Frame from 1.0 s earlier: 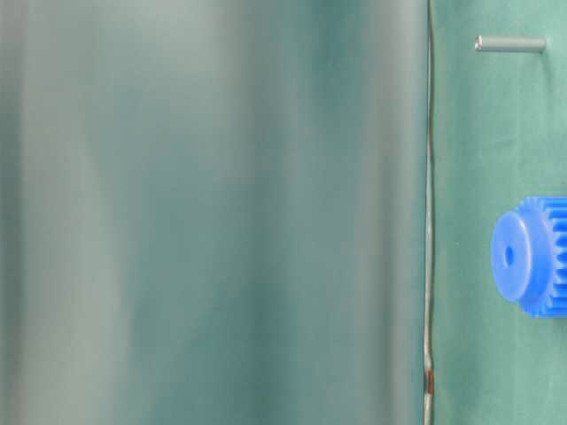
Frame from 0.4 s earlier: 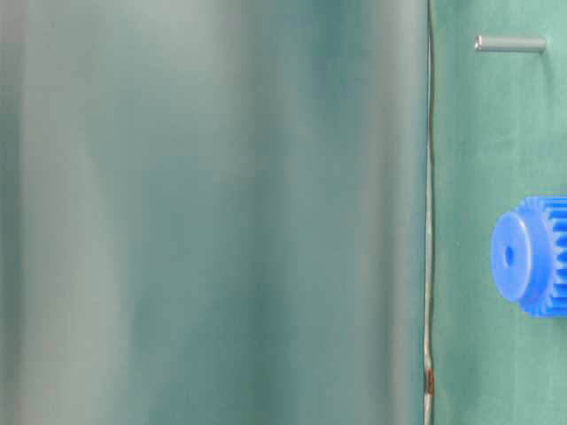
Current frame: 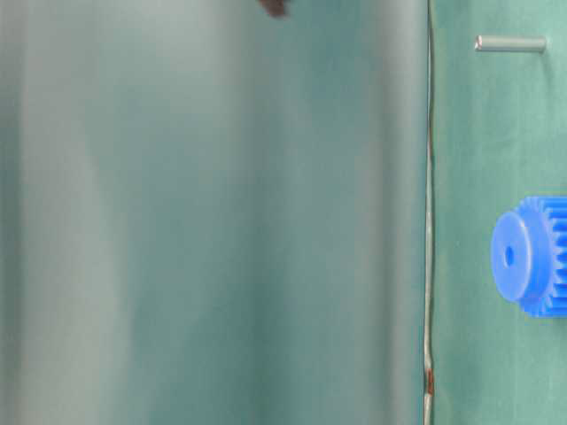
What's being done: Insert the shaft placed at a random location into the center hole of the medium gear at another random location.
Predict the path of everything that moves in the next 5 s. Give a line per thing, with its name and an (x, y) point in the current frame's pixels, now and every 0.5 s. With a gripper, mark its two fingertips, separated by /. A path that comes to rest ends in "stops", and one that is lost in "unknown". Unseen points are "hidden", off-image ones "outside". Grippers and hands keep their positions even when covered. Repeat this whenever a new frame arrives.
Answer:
silver metal shaft: (511, 43) (511, 43) (511, 43) (511, 43) (494, 47) (427, 72) (428, 133) (430, 190) (442, 235) (466, 253) (496, 255)
black robot gripper: (283, 14)/(275, 16) (418, 43)/(397, 44) (473, 60)/(446, 59) (499, 72)/(477, 69) (472, 75)/(465, 73) (403, 100)/(398, 98) (402, 162)/(397, 159) (403, 220)/(399, 216) (414, 266)/(411, 261) (438, 285)/(435, 279) (469, 286)/(465, 281)

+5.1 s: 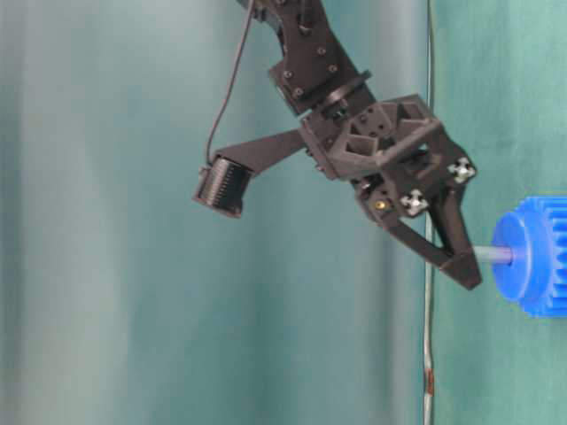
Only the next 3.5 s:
silver metal shaft: (502, 255) (530, 257) stops
black robot gripper: (475, 287)/(471, 282) (502, 291)/(498, 286) (504, 294)/(500, 288) (494, 296)/(489, 286) (484, 298)/(479, 284) (467, 276)/(459, 262) (441, 220)/(427, 211) (415, 164)/(395, 159)

